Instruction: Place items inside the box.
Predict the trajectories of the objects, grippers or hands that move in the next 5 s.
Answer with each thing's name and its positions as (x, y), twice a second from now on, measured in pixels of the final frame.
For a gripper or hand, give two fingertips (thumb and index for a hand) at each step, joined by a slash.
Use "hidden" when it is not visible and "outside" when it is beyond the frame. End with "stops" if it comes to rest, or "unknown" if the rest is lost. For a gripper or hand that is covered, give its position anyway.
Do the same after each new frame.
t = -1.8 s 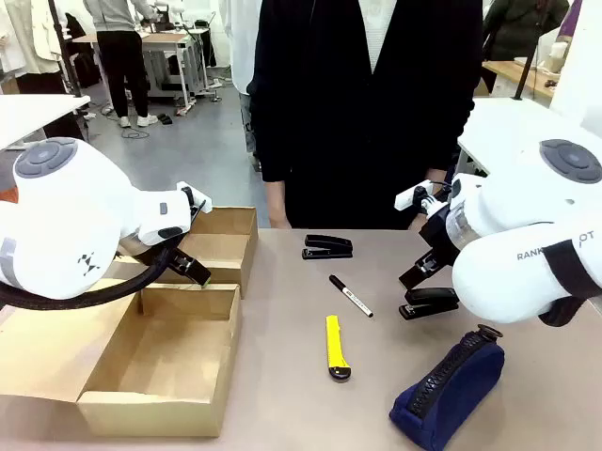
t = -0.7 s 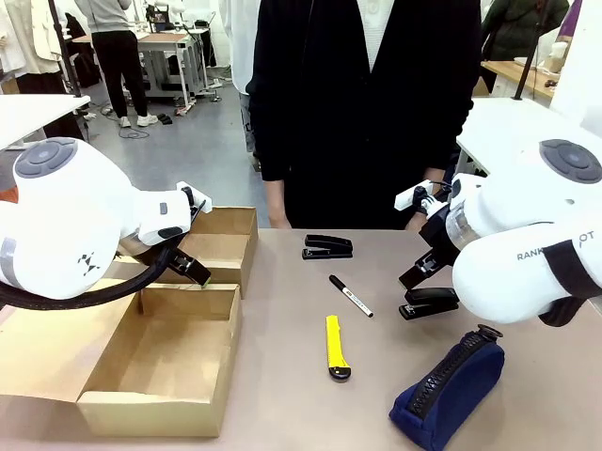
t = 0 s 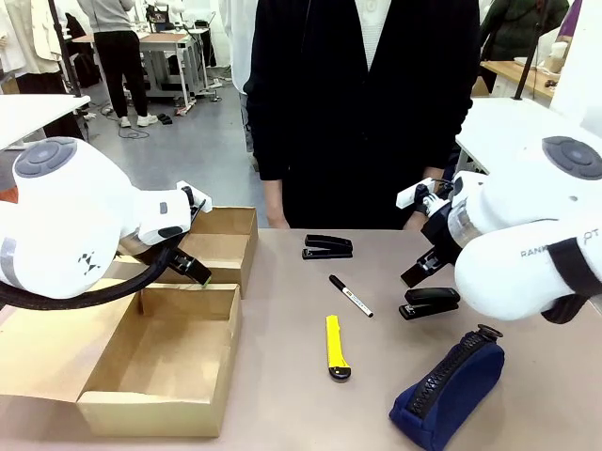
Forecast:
navy blue pencil case: (450, 389) (450, 389) (450, 389) (450, 389) (450, 389) (450, 389) (446, 378) (400, 292) (298, 214) (210, 218) (198, 242)
hand on the left: (288, 231)/(280, 243) (288, 231)/(280, 243) (288, 231)/(280, 243) (288, 231)/(280, 243) (287, 231)/(280, 243) (284, 229)/(276, 242) (280, 227)/(272, 239) (298, 202)/(293, 217) (280, 179)/(270, 195) (214, 198)/(196, 208) (203, 239)/(180, 240)
hand on the right: (403, 232)/(410, 244) (401, 232)/(408, 244) (400, 232)/(407, 244) (399, 232)/(407, 244) (401, 211)/(402, 224) (420, 251)/(426, 268) (449, 329)/(466, 355) (416, 254)/(414, 274) (360, 184)/(352, 194) (363, 200)/(362, 207) (388, 229)/(394, 239)
robot's left gripper: (201, 273)/(169, 252) (150, 209)/(124, 200) outside outside outside stops
robot's right gripper: (431, 254)/(399, 275) (530, 231)/(501, 229) outside outside outside outside outside outside outside outside/(596, 278) (589, 260)/(572, 269)

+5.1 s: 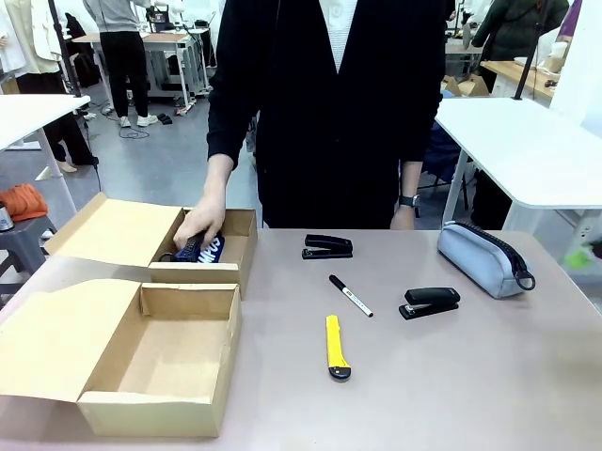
light blue-grey pencil case: (483, 259) (483, 259) (483, 259) (483, 259) (496, 256) (511, 251) (556, 247) (595, 267) (588, 280) (581, 278) (471, 274)
yellow utility knife: (337, 349) (337, 349) (337, 349) (337, 349) (337, 349) (337, 349) (337, 349) (337, 349) (337, 349) (308, 266) (222, 230)
hand on the left: (204, 247)/(180, 246) (257, 198)/(252, 205) (249, 218)/(244, 230) (243, 227)/(236, 239) (260, 220)/(254, 232) (281, 210)/(276, 222) (309, 198)/(307, 211) (347, 313)/(341, 340) (349, 364)/(348, 381) (323, 263)/(326, 288) (227, 231)/(217, 241)
hand on the right: (391, 232)/(399, 243) (379, 231)/(386, 243) (372, 230)/(382, 242) (375, 231)/(382, 243) (379, 231)/(387, 244) (384, 232)/(392, 245) (391, 232)/(399, 245) (395, 230)/(402, 240) (395, 227)/(401, 233) (394, 230)/(402, 242) (389, 232)/(397, 245)
robot's right gripper: (566, 246)/(548, 255) (494, 224)/(470, 228) (490, 235)/(463, 242) (476, 256)/(470, 258) (475, 257)/(474, 257) (479, 255)/(477, 256) (552, 248)/(550, 248) outside (600, 288)/(597, 287) (583, 279)/(578, 278) (446, 261)/(441, 261)

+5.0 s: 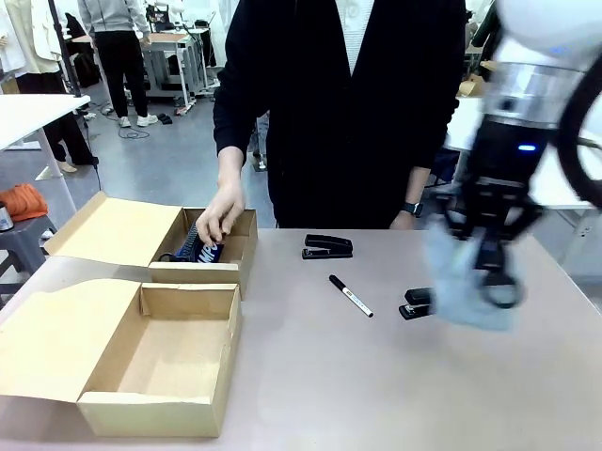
light blue-grey pencil case: (471, 274) (376, 276) (275, 283) (200, 298) (170, 321) (140, 344) (155, 354) (155, 354) (164, 351) stops
yellow utility knife: (222, 230) (228, 245) hidden hidden hidden (230, 251) stops
black stapler: (327, 247) (327, 247) (327, 247) (327, 247) (327, 247) (327, 247) hidden hidden hidden (327, 247) (301, 247)
hand on the left: (227, 231)/(217, 241) (252, 206)/(242, 217) outside outside outside outside outside outside outside (333, 239)/(320, 248) outside
hand on the right: (389, 232)/(397, 245) (387, 231)/(395, 244) (375, 231)/(383, 243) (365, 230)/(373, 243) (368, 231)/(376, 243) (371, 231)/(378, 243) (373, 231)/(381, 243) outside outside outside outside
robot's right gripper: (446, 261)/(441, 261) (326, 261)/(321, 260) (286, 263)/(282, 263) (157, 263)/(152, 262) (115, 285)/(110, 285) (139, 314)/(135, 314) (156, 333)/(152, 333) (177, 331)/(127, 332) (178, 330)/(130, 331) (181, 325)/(124, 326) (194, 308)/(132, 309)

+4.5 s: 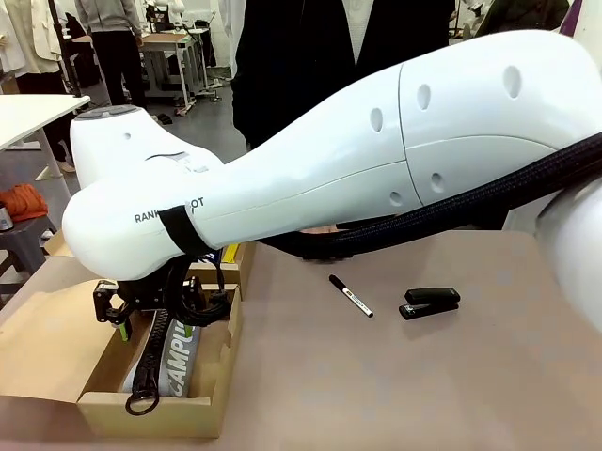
black stapler: (327, 247) (301, 247) (274, 247) (247, 247) (242, 247) stops
hand on the left: (333, 239)/(320, 248) outside outside outside (308, 198)/(307, 208) (293, 205)/(291, 215) (275, 214)/(271, 225) (257, 222)/(252, 234) (246, 229)/(240, 241) (265, 229)/(257, 241) (290, 219)/(283, 230)
hand on the right: outside outside outside (389, 230)/(397, 242) (389, 231)/(397, 243) (386, 231)/(394, 243) (382, 231)/(390, 243) (378, 230)/(386, 243) (376, 230)/(384, 243) (382, 230)/(390, 243) (388, 231)/(396, 244)
robot's right gripper: (181, 325)/(124, 326) (194, 308)/(132, 309) (244, 303)/(172, 309) (253, 292)/(183, 299) (389, 273)/(339, 243) (403, 280)/(357, 245) (403, 280)/(357, 245) (425, 298)/(389, 254) (522, 281)/(490, 235) (567, 336)/(552, 287) (564, 330)/(548, 281)

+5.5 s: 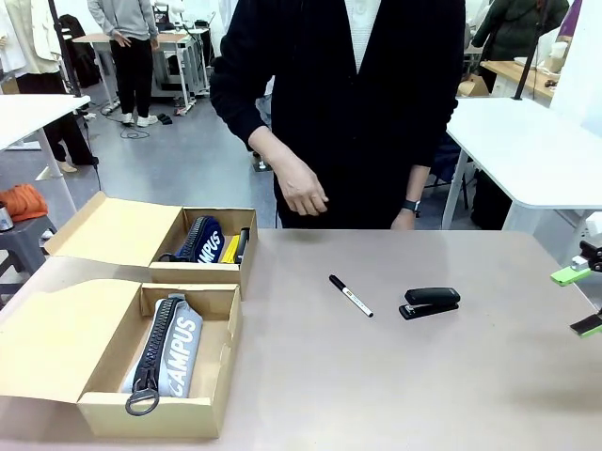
black and white marker pen: (351, 296) (351, 296) (352, 293) (263, 232) (226, 235) (225, 249) stops
hand on the left: (326, 199)/(325, 210) (359, 290)/(370, 307) (359, 290)/(370, 305) (270, 235)/(262, 245) (229, 241)/(218, 247) (226, 246)/(220, 254) (232, 226)/(223, 240) (259, 191)/(257, 201) (250, 205)/(246, 216) (241, 220)/(236, 232) (242, 226)/(235, 238)
hand on the right: (391, 231)/(399, 244) (391, 229)/(399, 241) (390, 229)/(397, 241) (387, 231)/(395, 244) (384, 232)/(392, 245) (379, 231)/(386, 245) (369, 231)/(377, 245) (364, 231)/(373, 244) (366, 230)/(374, 243) stops
robot's right gripper: (565, 330)/(548, 282) (530, 320)/(514, 282) (495, 265)/(488, 253) outside outside (474, 246)/(481, 273) (446, 247)/(455, 279) (410, 272)/(424, 304) (409, 287)/(423, 318) (417, 300)/(420, 308) (420, 302)/(420, 303)

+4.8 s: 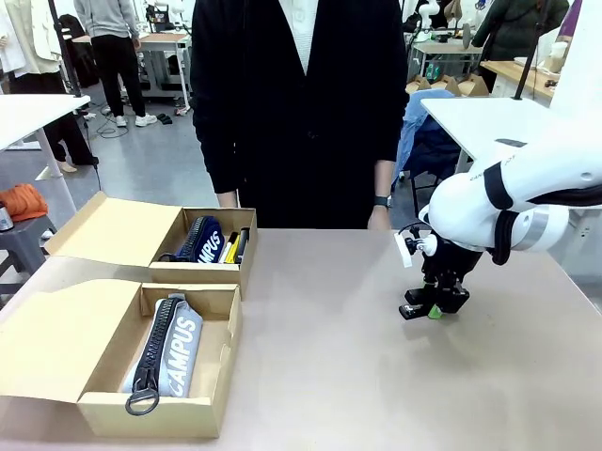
black stapler: (430, 303) (450, 297) (470, 291) (486, 302) (501, 316) (460, 334) (366, 330) (425, 301) (482, 292) (455, 291) (328, 308)
cardboard box with hinged lid: (167, 242) (167, 242) (167, 242) (167, 242) (167, 242) (167, 237) (189, 234) (203, 240) (203, 246) stops
hand on the left: (238, 225)/(231, 238) (248, 226)/(241, 238) (258, 226)/(250, 239) (227, 217)/(224, 229) (186, 205)/(189, 216) (156, 183)/(161, 199) (186, 163)/(176, 177) (225, 181)/(211, 187) (247, 204)/(237, 209) (253, 209)/(245, 217) outside
hand on the right: (368, 229)/(375, 242) (372, 230)/(379, 243) (375, 230)/(383, 243) (295, 231)/(296, 248) (194, 232)/(186, 254) (124, 229)/(112, 259) (157, 201)/(135, 234) (212, 213)/(201, 235) (231, 243)/(237, 255) (233, 253)/(245, 260) outside
robot's right gripper: (416, 293)/(424, 312) (420, 297)/(425, 309) (446, 292)/(449, 303) (520, 315)/(518, 327) (517, 319)/(516, 331) (454, 338)/(440, 344) (347, 325)/(328, 327) (432, 300)/(413, 299) (479, 293)/(458, 288) (466, 293)/(445, 289) (305, 291)/(282, 284)

